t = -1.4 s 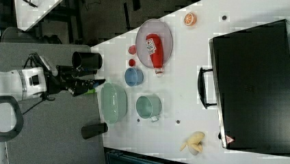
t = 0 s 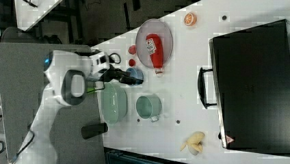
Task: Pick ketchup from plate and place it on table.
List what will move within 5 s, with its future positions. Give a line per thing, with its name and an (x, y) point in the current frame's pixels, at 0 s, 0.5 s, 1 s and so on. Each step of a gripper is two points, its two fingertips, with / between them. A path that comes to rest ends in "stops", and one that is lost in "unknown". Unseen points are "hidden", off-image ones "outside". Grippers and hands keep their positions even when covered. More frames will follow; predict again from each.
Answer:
red ketchup bottle: (155, 53) (155, 53) (155, 52) (154, 52) (154, 51) (142, 55) (127, 63) (138, 80) (150, 94) (168, 97) (172, 102)
robot gripper: (143, 82)/(130, 74) (152, 68)/(143, 63) (157, 59)/(150, 57) (159, 54)/(151, 53) (160, 50)/(152, 48) (150, 53)/(142, 52) (135, 62)/(128, 60) (146, 80)/(138, 77) (158, 96)/(149, 93) (175, 101)/(166, 98) (168, 98)/(156, 89)

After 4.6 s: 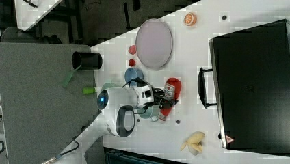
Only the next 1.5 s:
red ketchup bottle: (170, 98) (173, 102) stops
robot gripper: (177, 102)/(168, 98) (166, 97)/(154, 88) (134, 90)/(121, 78) (111, 86)/(98, 72)

